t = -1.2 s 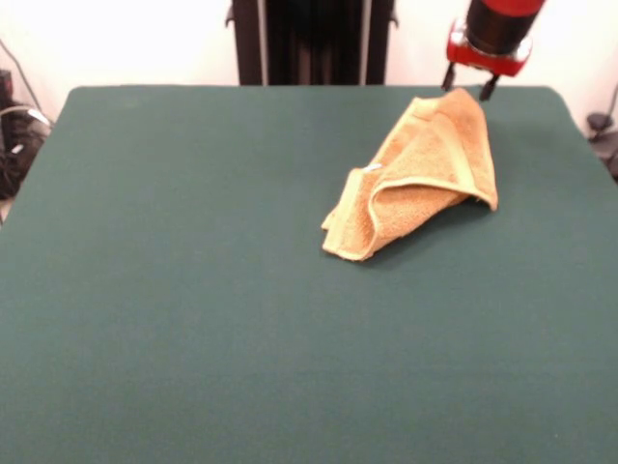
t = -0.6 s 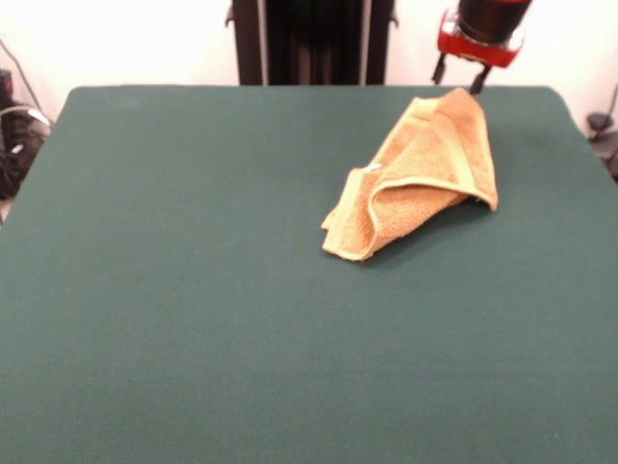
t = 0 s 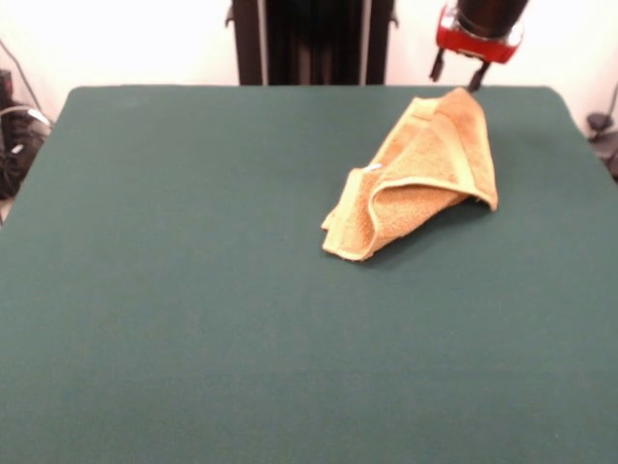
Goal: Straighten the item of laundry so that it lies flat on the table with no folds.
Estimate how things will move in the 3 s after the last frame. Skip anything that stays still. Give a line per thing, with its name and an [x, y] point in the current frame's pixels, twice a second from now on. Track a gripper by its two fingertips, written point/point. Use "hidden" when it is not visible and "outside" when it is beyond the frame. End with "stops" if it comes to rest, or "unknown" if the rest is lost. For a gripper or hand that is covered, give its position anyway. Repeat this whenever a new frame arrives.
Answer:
red robot gripper: [433, 80]/[471, 91] [438, 83]/[477, 94] [438, 87]/[478, 97] [438, 89]/[477, 99] [435, 88]/[474, 97] [427, 87]/[467, 96] [416, 88]/[456, 99]

